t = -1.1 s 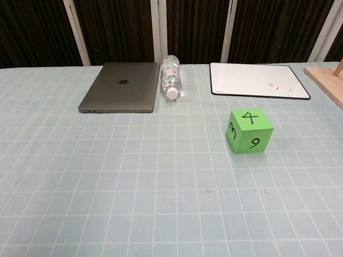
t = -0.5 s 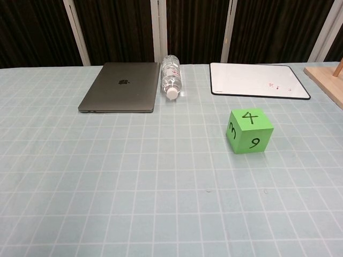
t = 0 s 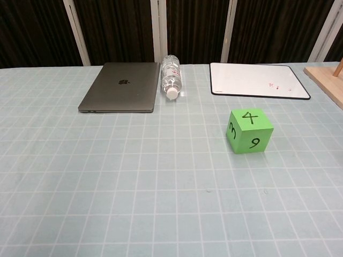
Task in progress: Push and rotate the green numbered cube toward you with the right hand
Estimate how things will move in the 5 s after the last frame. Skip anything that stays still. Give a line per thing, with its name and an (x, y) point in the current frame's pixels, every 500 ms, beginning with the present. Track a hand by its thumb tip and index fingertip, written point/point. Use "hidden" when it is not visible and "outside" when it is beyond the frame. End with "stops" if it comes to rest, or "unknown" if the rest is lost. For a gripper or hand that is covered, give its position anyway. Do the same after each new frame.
green numbered cube: (249, 131) (249, 131) (249, 131) (249, 131) (249, 131) (249, 131) (245, 132) (235, 134) (224, 141) (219, 148) (219, 155)
right robot hand: outside outside (339, 99)/(314, 89) (327, 113)/(289, 103) (313, 120)/(277, 112) (300, 121)/(266, 114) (290, 123)/(259, 114) (274, 123)/(244, 113) (252, 129)/(223, 117) (239, 138)/(208, 126) (236, 145)/(204, 133)

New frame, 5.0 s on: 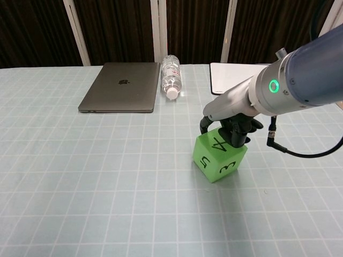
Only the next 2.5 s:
green numbered cube: (219, 155) (219, 164) (223, 172) stops
right robot hand: (236, 145)/(204, 133) (235, 161)/(201, 153) (236, 174)/(194, 164) (224, 126)/(181, 100) (248, 53)/(228, 1) outside

